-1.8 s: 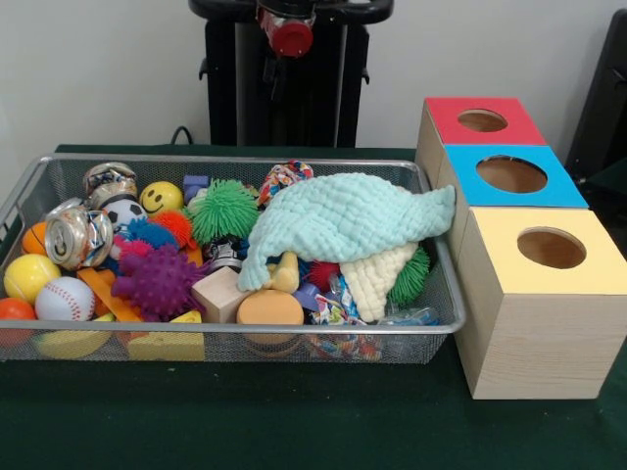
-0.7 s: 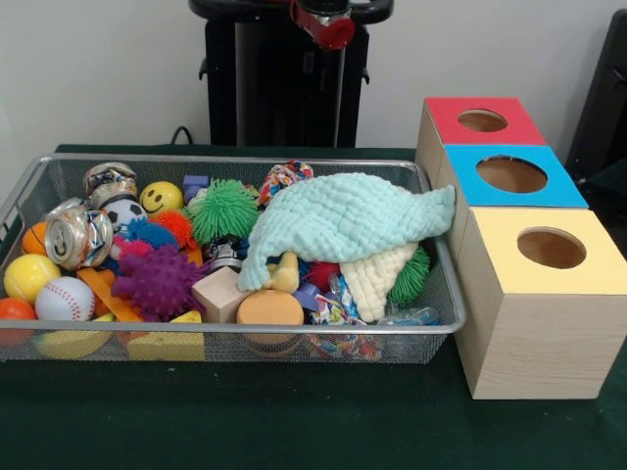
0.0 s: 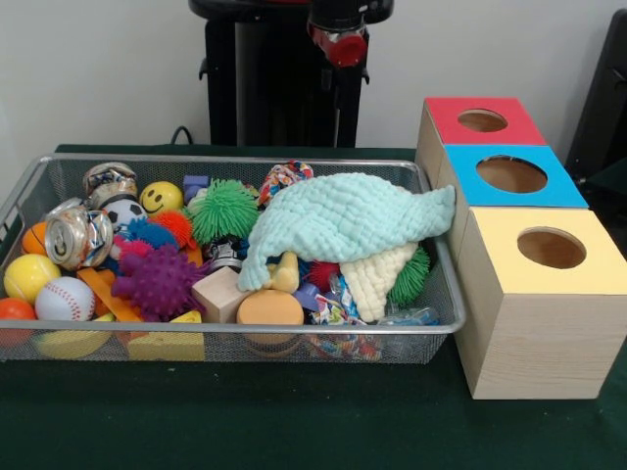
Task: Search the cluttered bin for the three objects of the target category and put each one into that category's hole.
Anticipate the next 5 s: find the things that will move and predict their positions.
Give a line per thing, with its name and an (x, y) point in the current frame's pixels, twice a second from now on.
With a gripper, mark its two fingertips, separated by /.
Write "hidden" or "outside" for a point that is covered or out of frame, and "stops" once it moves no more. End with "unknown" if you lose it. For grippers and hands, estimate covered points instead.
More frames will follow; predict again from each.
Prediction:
gripper: (332, 100)/(321, 87) (338, 113)/(329, 100) (341, 126)/(332, 114) (324, 127)/(318, 114) (320, 123)/(310, 111) (305, 129)/(292, 118) (305, 136)/(292, 124) (285, 148)/(273, 137) (268, 155)/(256, 144) (244, 129)/(233, 119) (234, 109)/(220, 100)

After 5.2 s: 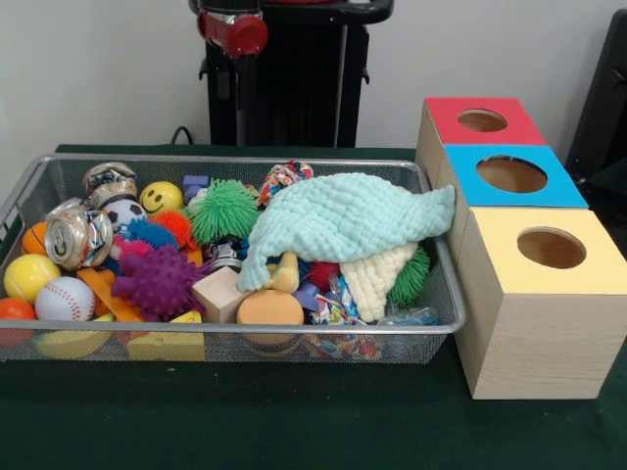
gripper: (234, 106)/(220, 98) (219, 93)/(203, 85) (211, 83)/(193, 76) (224, 74)/(204, 67) (237, 61)/(216, 56) (225, 63)/(206, 56) (220, 64)/(203, 57) (269, 87)/(253, 77) (293, 84)/(276, 74) (272, 82)/(258, 72) (264, 80)/(252, 68)

